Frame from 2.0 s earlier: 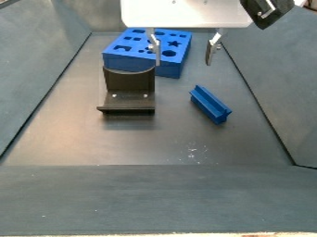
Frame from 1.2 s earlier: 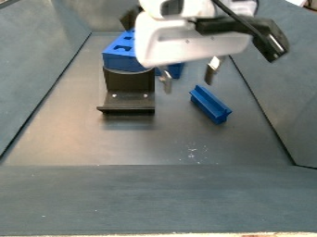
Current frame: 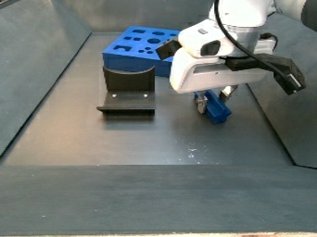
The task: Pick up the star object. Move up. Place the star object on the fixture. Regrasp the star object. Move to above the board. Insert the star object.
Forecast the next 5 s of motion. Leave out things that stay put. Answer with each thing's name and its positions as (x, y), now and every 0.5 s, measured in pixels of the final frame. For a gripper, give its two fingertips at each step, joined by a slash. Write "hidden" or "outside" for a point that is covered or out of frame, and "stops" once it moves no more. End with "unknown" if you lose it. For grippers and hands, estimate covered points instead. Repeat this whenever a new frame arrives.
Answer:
blue star-shaped peg: (212, 104) (212, 103) (212, 101) (213, 98) (219, 81) (222, 64) (223, 46) (223, 27) (211, 16) (192, 12) (177, 12)
gripper: (204, 110)/(217, 107) (204, 109)/(217, 106) (203, 108)/(217, 105) (205, 105)/(219, 102) (209, 87)/(224, 85) (211, 71)/(227, 69) (216, 48)/(234, 47) (213, 31)/(232, 31) (194, 22)/(214, 23) (178, 18)/(197, 19) (163, 22)/(183, 23)

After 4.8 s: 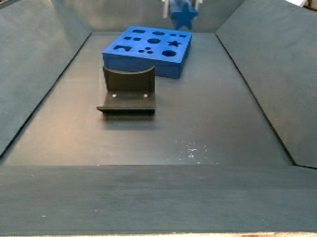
blue star-shaped peg: (182, 10) (168, 14) (154, 18) (141, 21) (129, 23) (127, 49) hidden hidden (127, 84) stops
gripper: (168, 16)/(188, 17) (156, 27)/(176, 27) (143, 30)/(164, 29) (129, 30)/(149, 30) (118, 31)/(138, 30) (119, 55)/(138, 55) (119, 80)/(136, 80) (119, 90)/(135, 89) (106, 78)/(143, 78) (100, 54)/(142, 54) (99, 28)/(142, 27)

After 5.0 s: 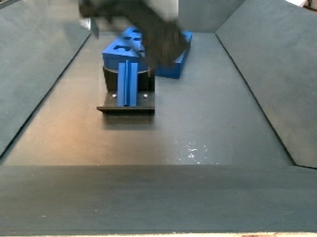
gripper: (99, 28)/(142, 27) (103, 8)/(144, 6) (104, 10)/(145, 6) (103, 11)/(145, 7) (104, 9)/(147, 6) (104, 7)/(148, 5) (103, 6)/(148, 3) (108, 29)/(150, 25) (112, 57)/(150, 54) (113, 75)/(149, 72) (113, 76)/(149, 73)

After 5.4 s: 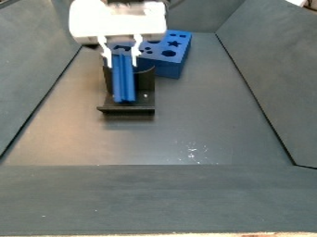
blue star-shaped peg: (123, 78) (101, 53) hidden hidden hidden hidden hidden hidden hidden (169, 0) (169, 0)
gripper: (114, 67)/(131, 66) (92, 38)/(112, 40) outside outside outside outside outside outside outside outside outside

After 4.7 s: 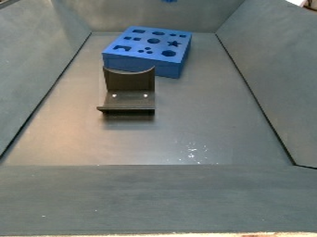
blue star-shaped peg: (169, 0) (169, 1) (170, 5) (173, 13) (175, 19) (175, 22) (176, 25) (176, 26) (177, 27) (177, 29) (177, 32)
gripper: outside outside outside/(178, 1) (167, 7)/(180, 8) (170, 9)/(183, 9) (169, 13)/(181, 13) (171, 17)/(183, 16) (171, 18)/(183, 17) (173, 19)/(184, 18) (172, 21)/(183, 20) (172, 25)/(183, 24)

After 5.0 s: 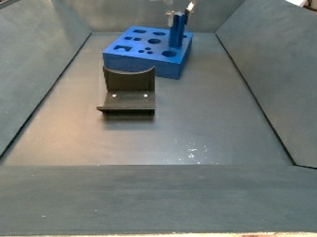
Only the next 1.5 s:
blue star-shaped peg: (177, 32) (178, 38) (176, 42) (175, 45)
gripper: (172, 25)/(183, 24) (173, 30)/(184, 29) (173, 32)/(184, 31) (170, 38)/(181, 36)

